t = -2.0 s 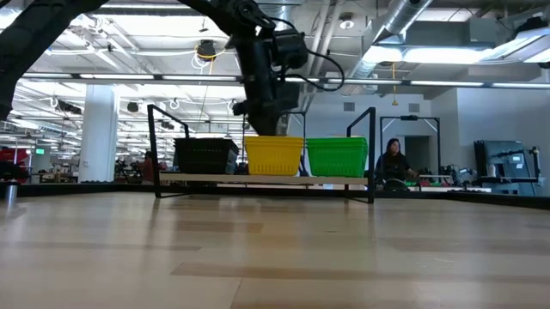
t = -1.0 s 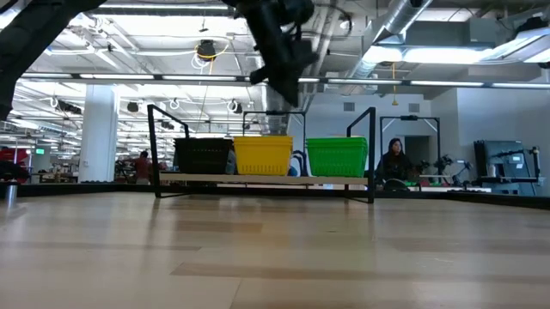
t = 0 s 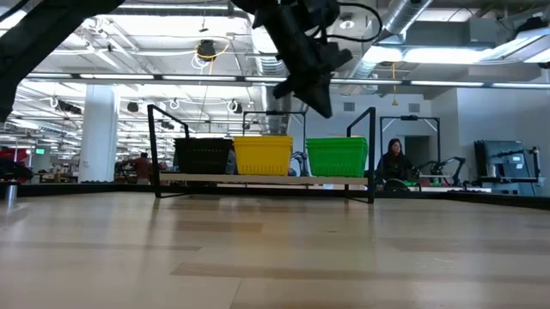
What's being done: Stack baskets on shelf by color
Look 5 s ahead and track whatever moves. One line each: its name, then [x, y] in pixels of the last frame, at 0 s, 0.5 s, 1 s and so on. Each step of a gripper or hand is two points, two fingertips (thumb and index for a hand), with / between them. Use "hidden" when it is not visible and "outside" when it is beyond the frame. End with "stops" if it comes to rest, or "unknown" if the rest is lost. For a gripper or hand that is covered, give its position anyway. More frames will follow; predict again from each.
left gripper: [327, 118]/[331, 116] [324, 118]/[327, 117] outside outside outside outside [139, 8]/[143, 7] stops
right gripper: outside outside outside [330, 68]/[327, 66] [325, 103]/[322, 102] [324, 134]/[321, 134] [327, 136]/[323, 136] [322, 142]/[319, 142] [318, 147]/[315, 147] stops

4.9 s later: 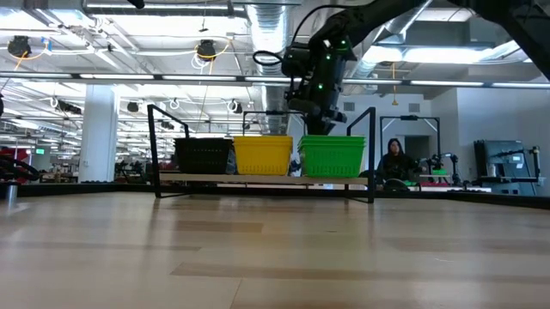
left gripper: [139, 8]/[143, 7] [139, 8]/[143, 7] [139, 8]/[143, 7] [139, 8]/[143, 7] [139, 9]/[142, 8] [137, 17]/[140, 15] [132, 36]/[134, 33] [127, 55]/[129, 51] [124, 65]/[126, 62] [133, 65]/[134, 61] [139, 89]/[141, 86]
right gripper: [314, 149]/[310, 149] [320, 150]/[317, 150] [327, 151]/[323, 151] [340, 150]/[337, 150] [337, 140]/[333, 140] [315, 122]/[311, 121] outside outside outside outside [442, 6]/[443, 3]

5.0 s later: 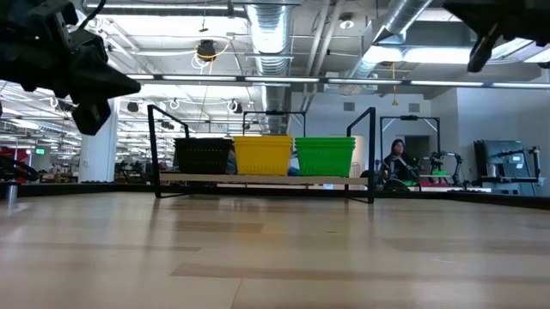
left gripper: [139, 89]/[141, 86] [136, 89]/[137, 86] [132, 75]/[134, 71] [134, 67]/[136, 64] [134, 67]/[136, 64] [133, 59]/[135, 55] stops
right gripper: [442, 6]/[443, 3] [441, 19]/[443, 15] [462, 2]/[463, 0] [468, 12]/[470, 9] [450, 40]/[452, 36] [440, 48]/[442, 44] [431, 57]/[432, 54] [428, 68]/[429, 65] [428, 73]/[429, 69] [428, 78]/[429, 74] [428, 79]/[429, 76]
hand on the left: outside outside outside outside outside [482, 81]/[480, 88] [400, 96]/[398, 103] [289, 116]/[285, 122] [197, 127]/[194, 132] [120, 128]/[123, 133] outside

